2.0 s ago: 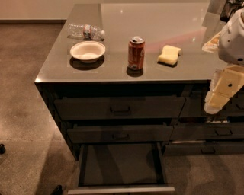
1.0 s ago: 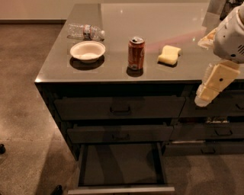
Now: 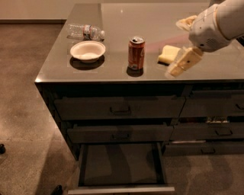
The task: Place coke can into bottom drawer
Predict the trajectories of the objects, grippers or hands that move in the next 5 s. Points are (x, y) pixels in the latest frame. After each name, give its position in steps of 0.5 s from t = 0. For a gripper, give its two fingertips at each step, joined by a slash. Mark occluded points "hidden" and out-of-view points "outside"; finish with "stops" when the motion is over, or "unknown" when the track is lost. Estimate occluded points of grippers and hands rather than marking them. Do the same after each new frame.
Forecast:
red coke can: (136, 53) (136, 53) (136, 53) (136, 53) (136, 53) (136, 53) (136, 53) (136, 53) (136, 53) (144, 55) (156, 64)
robot gripper: (169, 75)/(178, 24) (155, 61)/(174, 19) (148, 46)/(172, 18) (146, 49)/(171, 32) (141, 53)/(164, 32) (135, 55)/(155, 28) (130, 58)/(146, 27) (127, 56)/(140, 32) (126, 50)/(132, 36) (134, 52)/(138, 37) (146, 61)/(148, 46)

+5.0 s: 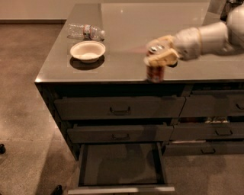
red coke can: (156, 64) (170, 84) (175, 97) (175, 108) (165, 130) (164, 132) (160, 136) (157, 143) (155, 147) (154, 152) (153, 158)
robot gripper: (146, 61)/(148, 46) (160, 82)/(162, 65) (166, 96)/(168, 79) (167, 107)/(170, 91) (160, 130)/(163, 114) (159, 132)/(162, 116) (155, 135)/(158, 121) (150, 145)/(153, 130) (149, 150)/(151, 136) (148, 156)/(150, 142) (148, 163)/(149, 149)

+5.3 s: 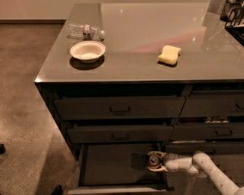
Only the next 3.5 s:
red coke can: (153, 163) (151, 165) (146, 166) (139, 167) (136, 168) stops
robot gripper: (148, 168)/(149, 154) (145, 170)/(146, 156) (141, 173)/(141, 159) (134, 174)/(133, 161) (131, 175)/(131, 162) (131, 175)/(131, 162) (132, 178)/(131, 159) (132, 182)/(132, 155)

